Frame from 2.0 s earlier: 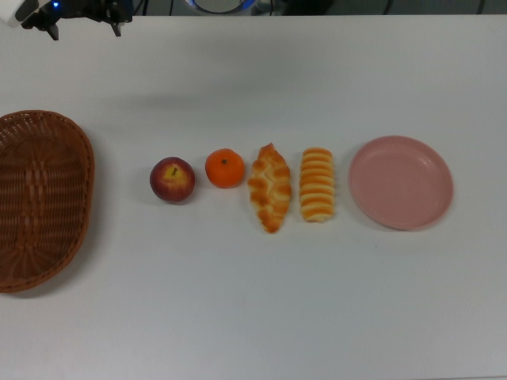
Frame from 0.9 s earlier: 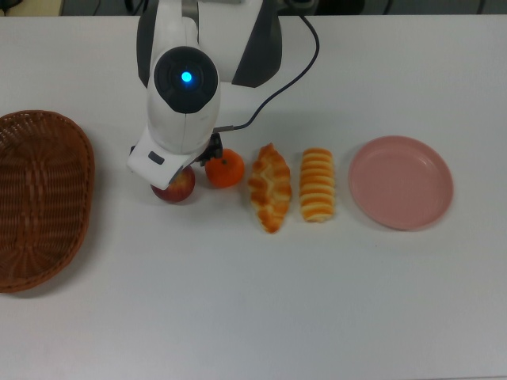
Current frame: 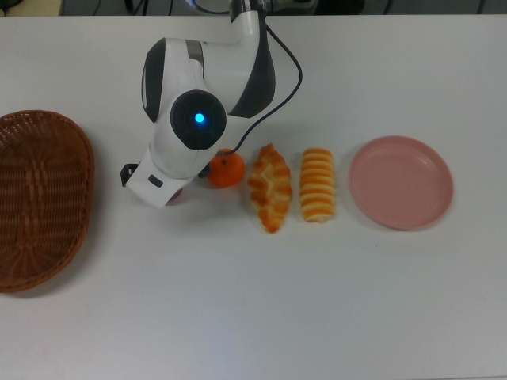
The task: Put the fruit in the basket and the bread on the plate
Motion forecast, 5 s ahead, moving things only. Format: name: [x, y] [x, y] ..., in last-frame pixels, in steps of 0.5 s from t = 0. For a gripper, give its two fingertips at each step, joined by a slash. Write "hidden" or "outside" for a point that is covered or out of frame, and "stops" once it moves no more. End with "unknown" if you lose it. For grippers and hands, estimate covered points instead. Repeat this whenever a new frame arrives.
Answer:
red apple: [162, 180] [105, 175] [21, 184] [28, 197] [25, 204] [33, 202] stops
pointed braided bread: [270, 188] [270, 188] [270, 188] [270, 188] [270, 188] [270, 188] [270, 188] [270, 189] [291, 187] [354, 176] [420, 169]
gripper: [138, 184]/[182, 179] [81, 173]/[130, 178] outside/[47, 187] outside/[42, 193] [32, 172]/[85, 183] [196, 190]/[245, 184] [252, 204]/[294, 194] [258, 205]/[286, 199] [271, 203]/[283, 201] [372, 177]/[385, 174] [418, 179]/[429, 176]

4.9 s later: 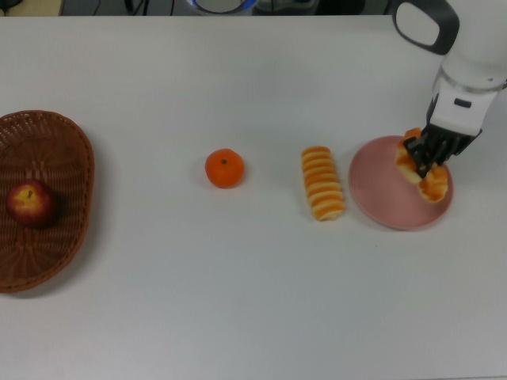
orange: [225, 169] [225, 169] [225, 169] [225, 169] [225, 169] [217, 169] [170, 168] [93, 162] [32, 156] [44, 164] [49, 167]
pointed braided bread: [421, 165] [411, 193] stops
gripper: [424, 173]/[434, 170] [402, 184]/[434, 177] [290, 179]/[340, 179] [231, 162]/[276, 156] [211, 172]/[252, 166] [192, 172]/[234, 166] [188, 172]/[223, 168] [50, 154]/[95, 165] [12, 145]/[55, 158] [10, 144]/[61, 160] [148, 183]/[198, 184]

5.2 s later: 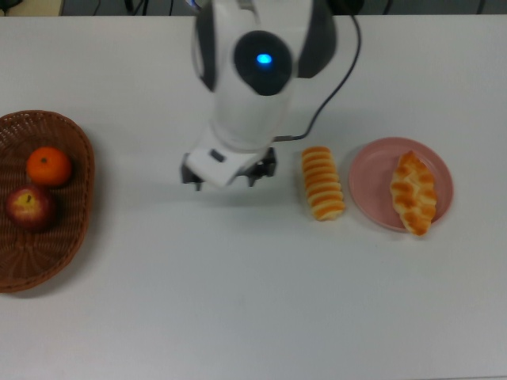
ridged bread roll: [322, 184] [322, 184] [324, 183] [328, 183] [344, 177] [361, 175] [371, 180] stops
gripper: [194, 186]/[243, 183] [274, 183]/[316, 172] [303, 179]/[341, 166] [315, 178]/[334, 172] [332, 174]/[343, 172] [373, 166]/[381, 164] [367, 166]/[397, 158] [323, 123]/[372, 118] [179, 101]/[238, 100] [119, 100]/[177, 103] [105, 97]/[162, 101]

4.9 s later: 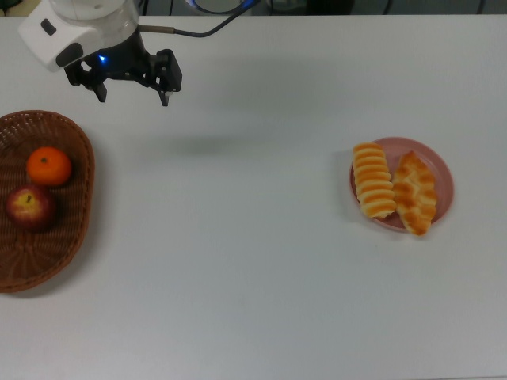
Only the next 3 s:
gripper: [105, 97]/[162, 101] [92, 93]/[150, 98] [87, 86]/[144, 92] [85, 85]/[142, 92] [85, 85]/[142, 92] stops

